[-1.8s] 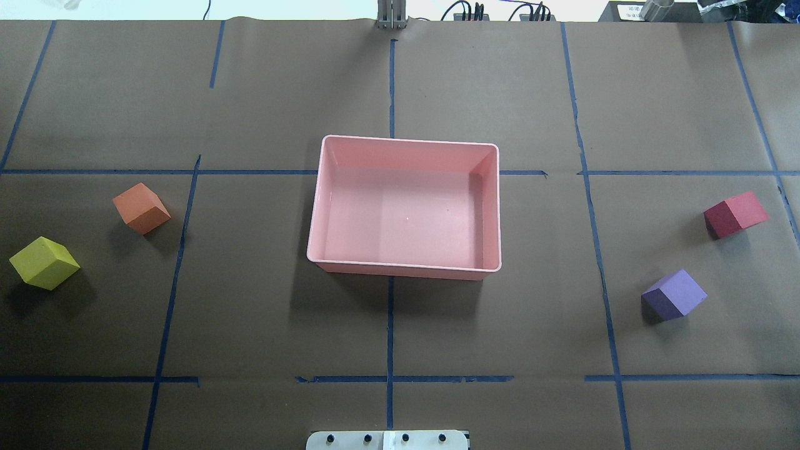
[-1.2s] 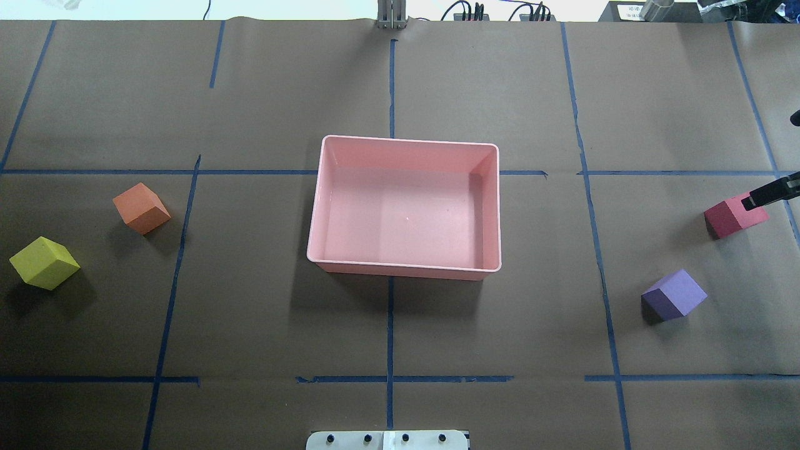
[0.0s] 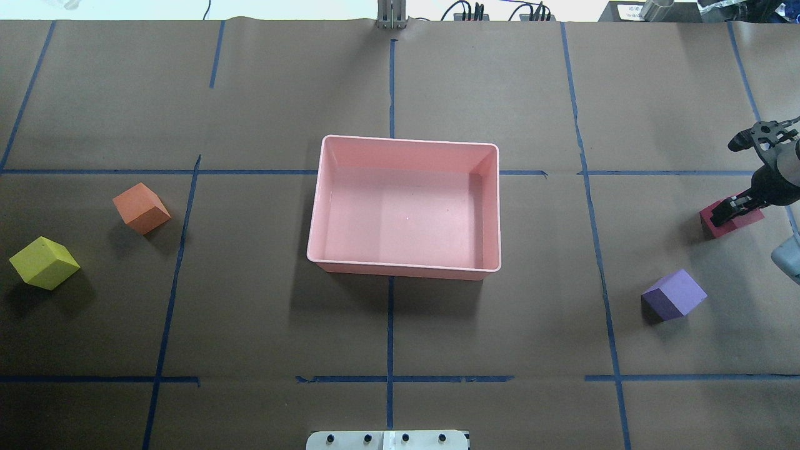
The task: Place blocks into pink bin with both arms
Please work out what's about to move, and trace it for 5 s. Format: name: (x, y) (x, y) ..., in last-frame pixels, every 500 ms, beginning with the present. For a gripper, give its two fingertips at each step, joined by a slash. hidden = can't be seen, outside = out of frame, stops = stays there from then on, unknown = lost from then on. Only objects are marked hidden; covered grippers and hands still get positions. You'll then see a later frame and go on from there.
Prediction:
red block: (731, 216) (653, 189) (574, 161) (522, 177) (471, 192) (436, 202) stops
robot's left gripper: outside outside outside outside outside outside (59, 161)/(79, 198) (99, 180)/(120, 215) (118, 199)/(140, 231) (129, 197)/(151, 229) (129, 193)/(151, 224)
robot's right gripper: (712, 222)/(745, 210) (679, 189)/(707, 182) (560, 159)/(593, 161) (431, 171)/(472, 180) (423, 157)/(475, 169) (521, 125)/(573, 127) (671, 119)/(720, 109) (739, 144)/(787, 130) (747, 150)/(795, 137) stops

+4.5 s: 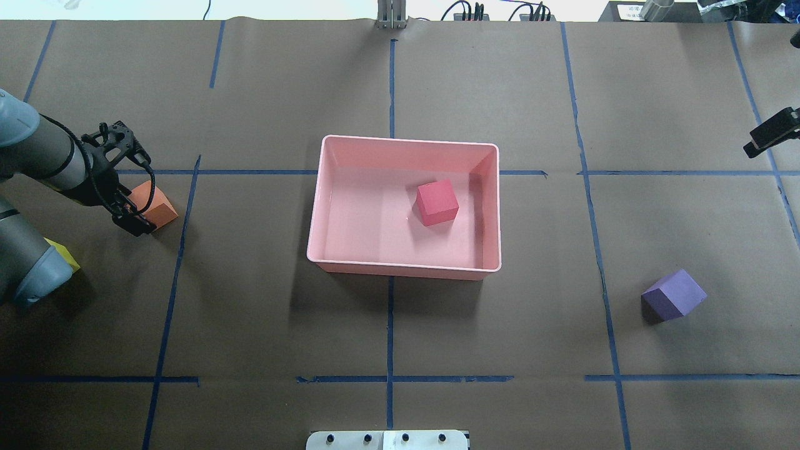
orange block: (151, 207) (153, 207) (154, 207) (155, 206) (156, 205) (158, 201) (166, 164) (247, 162) (354, 200) (429, 245) (434, 251)
robot's left gripper: (129, 197)/(151, 229) (129, 193)/(151, 224) (127, 189)/(152, 220) (130, 190)/(156, 220) (141, 201)/(165, 230) (142, 196)/(162, 218) (149, 161)/(173, 179) (223, 150)/(256, 160) (315, 182)/(359, 185) (310, 191)/(363, 196) (304, 194)/(357, 199)
robot's right gripper: (749, 153)/(797, 139) (748, 153)/(797, 139) (749, 152)/(797, 139) (749, 153)/(798, 140) (749, 153)/(798, 140) (749, 153)/(798, 140) (749, 154)/(798, 141) (752, 159)/outside (733, 161)/(782, 150) (687, 211)/(734, 199) (659, 274)/(701, 256)

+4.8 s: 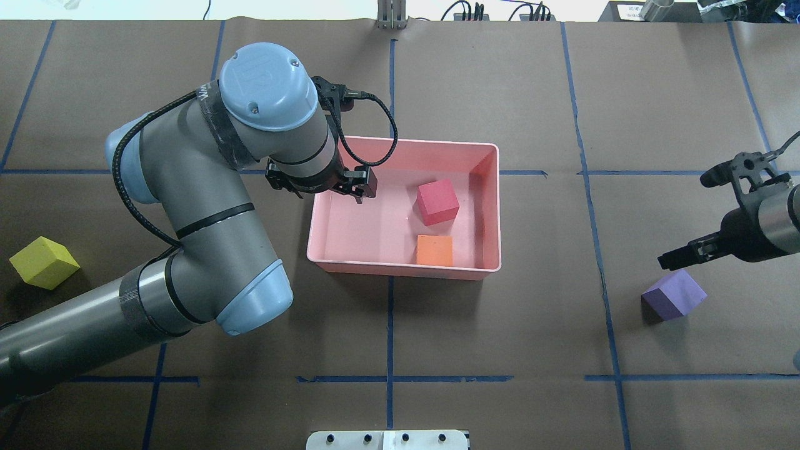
purple block: (674, 295) (674, 293) (675, 292) (669, 286) (660, 279) (614, 247) (549, 203) (451, 180) (378, 197) (354, 220) (354, 220)
robot's left gripper: (305, 193)/(358, 198) (304, 194)/(357, 199) (304, 194)/(357, 199) (304, 194)/(357, 199) (302, 195)/(354, 201) (244, 185)/(290, 205) (122, 149)/(159, 178) (5, 141)/(37, 174) outside/(21, 182) outside/(21, 202) (2, 214)/(34, 246)
robot's right gripper: (663, 258)/(707, 243) (667, 292)/(705, 269) (670, 303)/(707, 278) (665, 310)/(699, 286) (660, 305)/(684, 290) (616, 267)/(645, 258) (536, 215)/(570, 213) (430, 185)/(466, 191) (341, 182)/(380, 191) (349, 175)/(403, 185) (463, 161)/(517, 163)

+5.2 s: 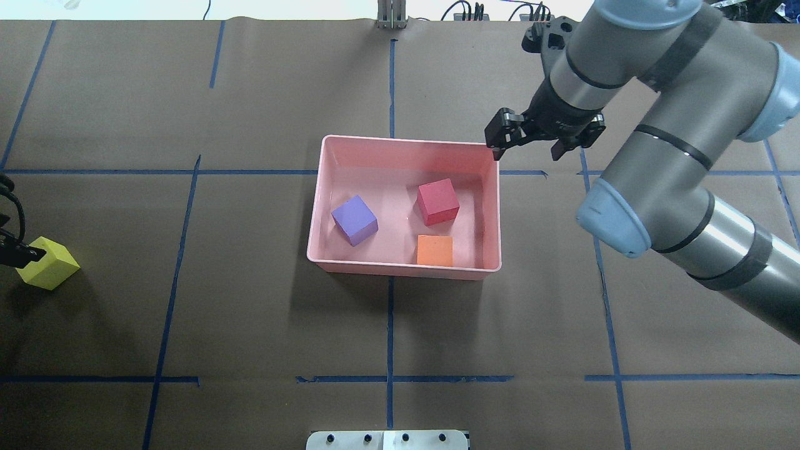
yellow block: (46, 262) (48, 262) (48, 262) (51, 262) (54, 262) (67, 257) (112, 216) (193, 175) (291, 173) (399, 190) (398, 194)
robot's left gripper: (6, 222)/(39, 254) (14, 233)/(46, 265) (16, 240)/(47, 271) (29, 251)/(58, 282) (46, 256)/(72, 286) (65, 263)/(81, 280) (99, 211)/(119, 225) (179, 163)/(206, 173) (306, 168)/(339, 173) (345, 176)/(392, 182) (288, 174)/(340, 188)
robot's right gripper: (495, 156)/(548, 156) (526, 152)/(579, 150) (531, 155)/(584, 153) (535, 158)/(587, 156) (535, 158)/(588, 156) (535, 158)/(587, 156) (542, 156)/(595, 152) (628, 145)/(677, 134) (768, 158)/outside outside outside

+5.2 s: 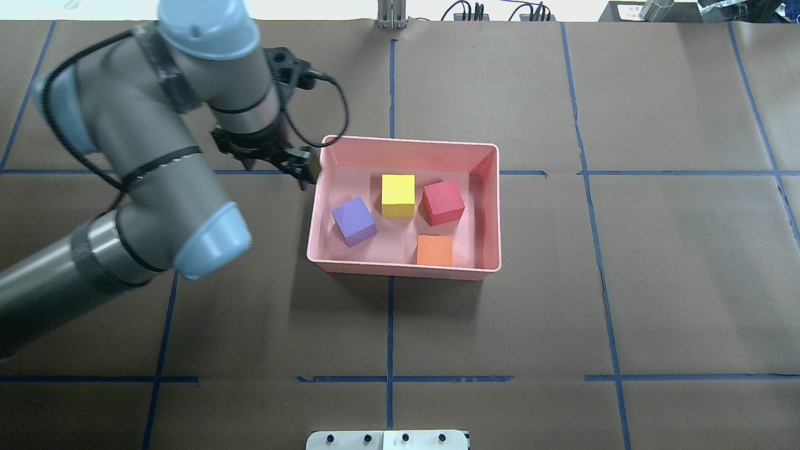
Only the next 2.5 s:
robot's left gripper: (251, 165)/(301, 183) (96, 122)/(142, 146) outside outside outside outside

